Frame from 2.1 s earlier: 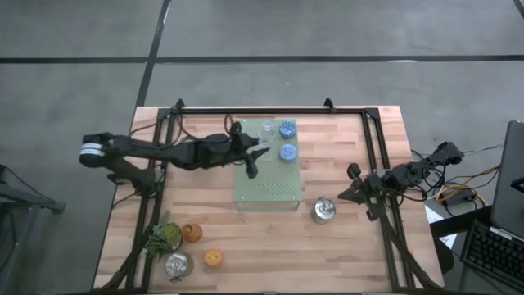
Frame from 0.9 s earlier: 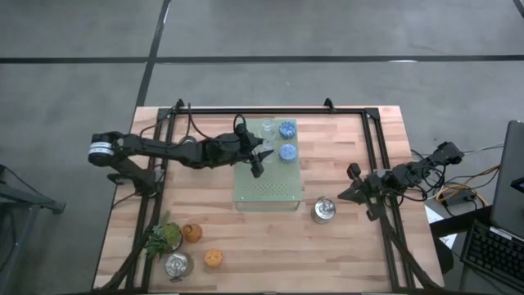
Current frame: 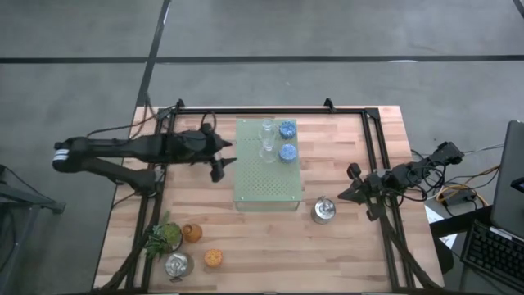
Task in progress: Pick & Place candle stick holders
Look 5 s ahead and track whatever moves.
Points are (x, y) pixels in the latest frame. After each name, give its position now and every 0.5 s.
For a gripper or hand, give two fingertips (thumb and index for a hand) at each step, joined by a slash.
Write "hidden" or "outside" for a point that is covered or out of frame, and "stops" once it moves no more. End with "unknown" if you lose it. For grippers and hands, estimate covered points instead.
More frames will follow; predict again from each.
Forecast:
robot's left gripper: (232, 144)/(236, 157) (221, 192)/(219, 207) (215, 225)/(212, 246) (211, 243)/(208, 263) (217, 250)/(213, 270) (216, 249)/(212, 269) (216, 247)/(213, 266) (220, 241)/(218, 261) (221, 240)/(219, 260) (222, 240)/(220, 258) (223, 234)/(221, 252)

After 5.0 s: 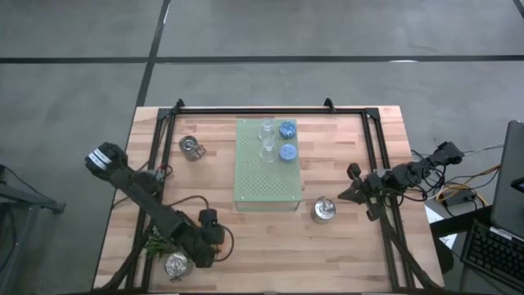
orange patterned candle tin: (212, 251) (236, 221) (260, 192) (282, 183) (286, 182) (287, 181) (287, 181) (287, 180) stops
robot's left gripper: (223, 234)/(221, 252) (233, 215)/(234, 234) (261, 181)/(265, 199) (283, 171)/(288, 189) (287, 170)/(292, 188) (288, 170)/(292, 188) (287, 167)/(291, 186) (284, 182)/(283, 201) (281, 193)/(280, 195) (283, 188)/(283, 188) (281, 186)/(281, 187)

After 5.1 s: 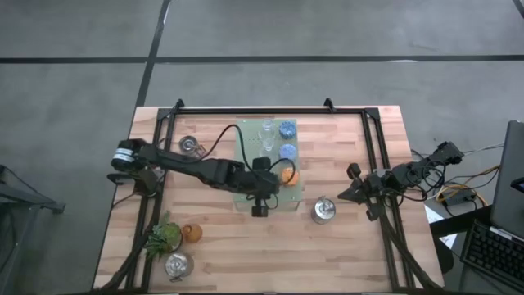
human hand: outside outside outside outside outside outside outside outside outside (7, 29)/(8, 41) (72, 52)/(77, 60)
robot's left gripper: (277, 189)/(277, 189) (253, 204)/(253, 204) (218, 208)/(218, 208) (201, 223)/(201, 223) (186, 226)/(186, 226) (188, 224)/(189, 232) (185, 222)/(188, 241) (187, 225)/(189, 243) (189, 223)/(191, 240) (192, 226)/(193, 235) (196, 221)/(198, 231)

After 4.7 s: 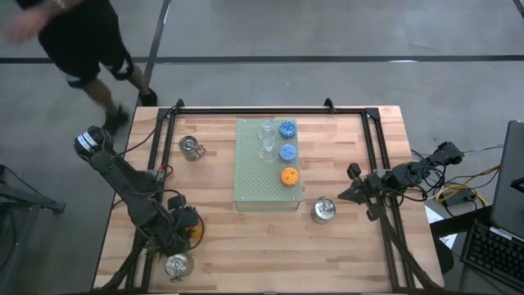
amber glass candlestick holder: (193, 232) (196, 228) (200, 223) (207, 219) (216, 209) (238, 190) (258, 179) (267, 178) stops
human hand: (7, 29)/(8, 41) (115, 68)/(124, 72) (86, 139)/(94, 144) outside outside outside outside outside outside outside outside
robot's left gripper: (194, 224)/(195, 233) (197, 221)/(198, 230) (201, 217)/(203, 226) (210, 213)/(210, 223) (216, 200)/(217, 211) (236, 176)/(236, 187) (260, 167)/(260, 177) (270, 165)/(269, 176) (274, 164)/(274, 175) stops

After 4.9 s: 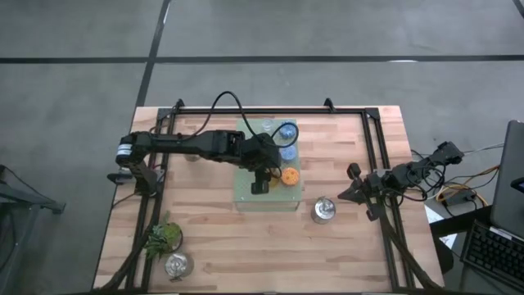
robot's left gripper: (276, 163)/(276, 174) (276, 162)/(276, 174) (276, 162)/(276, 174) (274, 157)/(274, 175) (261, 153)/(261, 172) (226, 161)/(224, 182) (216, 179)/(215, 198) (202, 168)/(205, 186) (197, 166)/(202, 182) (202, 170)/(209, 184) (211, 184)/(215, 199)

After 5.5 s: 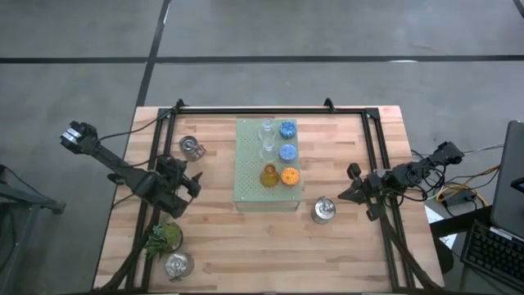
smoky glass candlestick holder with handle: (192, 148) (192, 148) (192, 148) (192, 148) (192, 148) (192, 148) (192, 148) (197, 143) (205, 135) (215, 129) (232, 129)
robot's left gripper: (189, 163)/(203, 173) (179, 150)/(197, 158) (180, 143)/(198, 152) (180, 135)/(196, 145) (184, 138)/(199, 148) (185, 141)/(199, 150) (187, 140)/(200, 150) (192, 143)/(203, 153) (198, 132)/(208, 144) (208, 116)/(217, 129) (228, 112)/(237, 128)

